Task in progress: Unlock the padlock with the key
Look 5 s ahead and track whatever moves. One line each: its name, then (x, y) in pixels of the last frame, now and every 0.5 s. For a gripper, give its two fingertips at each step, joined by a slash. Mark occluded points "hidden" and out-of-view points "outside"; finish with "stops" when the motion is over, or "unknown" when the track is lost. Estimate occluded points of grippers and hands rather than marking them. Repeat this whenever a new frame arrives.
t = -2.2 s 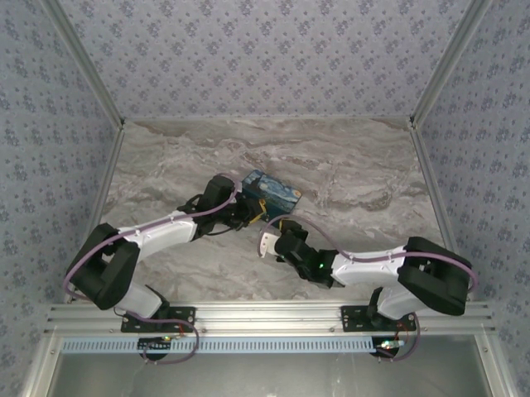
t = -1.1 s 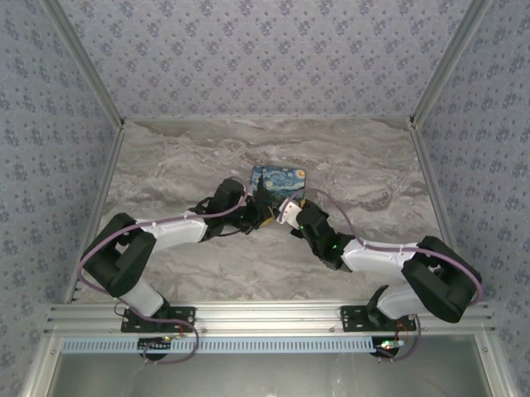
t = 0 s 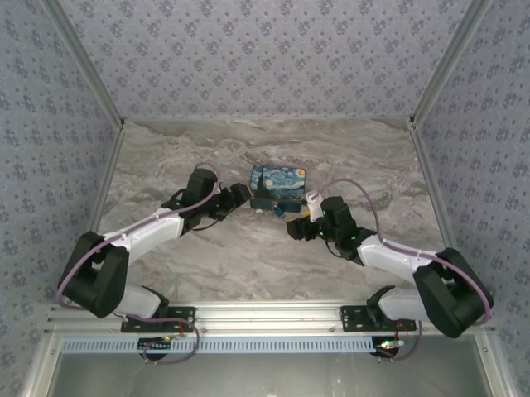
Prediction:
robot's left gripper: (236, 207)/(250, 195) (242, 216)/(256, 206) (246, 219)/(260, 209) (248, 220)/(262, 211) (249, 224)/(262, 214) (254, 220)/(264, 211) (258, 223)/(266, 216) (267, 224)/(273, 218) (274, 219)/(280, 214) (277, 219)/(282, 214) (282, 218)/(287, 213)
robot's right gripper: (287, 222)/(302, 215) (280, 223)/(295, 219) (278, 214)/(290, 212) (276, 213)/(285, 211) (277, 212)/(279, 211) (278, 212)/(280, 212) (283, 210)/(285, 211) (286, 211)/(288, 212) (287, 217)/(288, 217) stops

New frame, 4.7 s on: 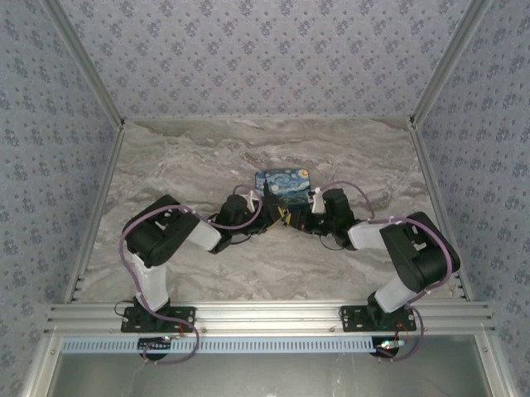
Starry Night tin box: (283, 191) (286, 191) (288, 190) (290, 190) (292, 190) stops
small blue padlock with key: (286, 216) hidden hidden hidden hidden (295, 215) stops
robot's left gripper: (279, 219)/(283, 214) (283, 218)/(287, 214) (284, 219)/(288, 214) (287, 216)/(289, 212) stops
robot's right gripper: (287, 219)/(289, 220) (289, 219)/(290, 220) (289, 218)/(291, 219) (289, 216)/(291, 217) (289, 216)/(293, 218) (293, 219)/(302, 222) (292, 232)/(305, 225) (294, 239)/(302, 231) (292, 230)/(300, 223) (291, 223)/(295, 220) (291, 221)/(292, 221)

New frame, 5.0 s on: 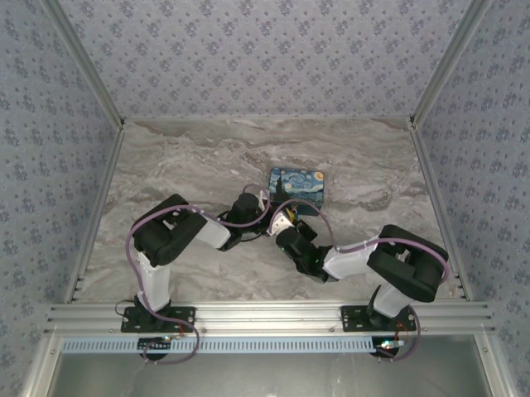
robot's right gripper: (291, 221)/(292, 221) (293, 221)/(294, 220) (295, 220)/(296, 220) (294, 224)/(303, 218) (285, 230)/(300, 216) (291, 232)/(299, 219) (290, 228)/(295, 216) (288, 225)/(292, 215) (287, 219)/(288, 218) stops

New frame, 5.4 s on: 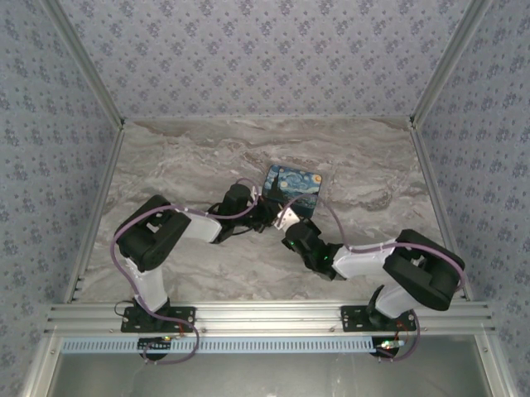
Starry Night tin box: (291, 191) (297, 185) (299, 184) (301, 184) (306, 185) (307, 185) (306, 184) (303, 184) stops
small blue padlock with key: hidden (300, 208) (303, 210) (307, 210) (316, 210) (317, 210) (317, 210) (313, 209) (311, 209) (305, 208) (303, 208)
robot's left gripper: (283, 213)/(284, 212) (282, 213)/(283, 212) (270, 207)/(274, 202) (245, 201)/(258, 192) (263, 186)/(281, 178) (272, 191)/(291, 184) (270, 191)/(287, 185) stops
robot's right gripper: (292, 219)/(293, 219) (304, 214)/(305, 214) (306, 218)/(307, 218) (310, 220)/(311, 220) (316, 220)/(317, 220) (317, 219)/(317, 219) (324, 215)/(332, 218) (317, 199)/(331, 204) (304, 195)/(316, 200) (297, 200)/(307, 203) (300, 200)/(308, 203)

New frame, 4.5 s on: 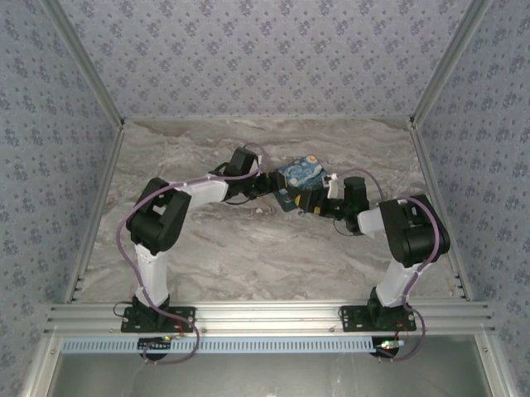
Starry Night tin box: (301, 183) (301, 183) (301, 183) (301, 184) (299, 184) (297, 184) (293, 184) (282, 180) (263, 176) (258, 175) (258, 175)
robot's left gripper: (267, 192)/(283, 186) (267, 192)/(283, 186) (267, 192)/(283, 186) (267, 193)/(283, 186) (265, 194)/(281, 188) (264, 195)/(280, 189) (262, 196)/(278, 190) (246, 190)/(262, 182) (221, 181)/(239, 172) (202, 167)/(225, 159) (148, 197)/(176, 186)
robot's right gripper: (296, 200)/(307, 203) (299, 201)/(308, 203) (303, 202)/(309, 203) (307, 203)/(308, 204) (312, 204)/(312, 204) (314, 199)/(314, 199) (321, 193)/(321, 194) (326, 203)/(332, 206) (332, 210)/(343, 215) (340, 205)/(359, 215) (364, 200)/(391, 210)

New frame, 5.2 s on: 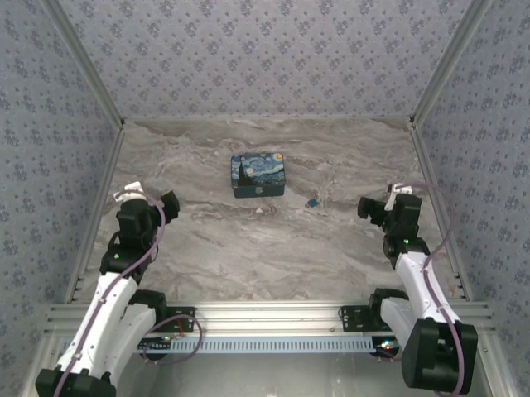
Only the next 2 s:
robot's left gripper: (137, 205)/(167, 194) (133, 213)/(163, 203) (139, 201)/(169, 195) (150, 195)/(178, 192) (147, 191)/(175, 187)
robot's right gripper: (366, 200)/(395, 206) (357, 196)/(385, 199) (351, 189)/(378, 190) stops

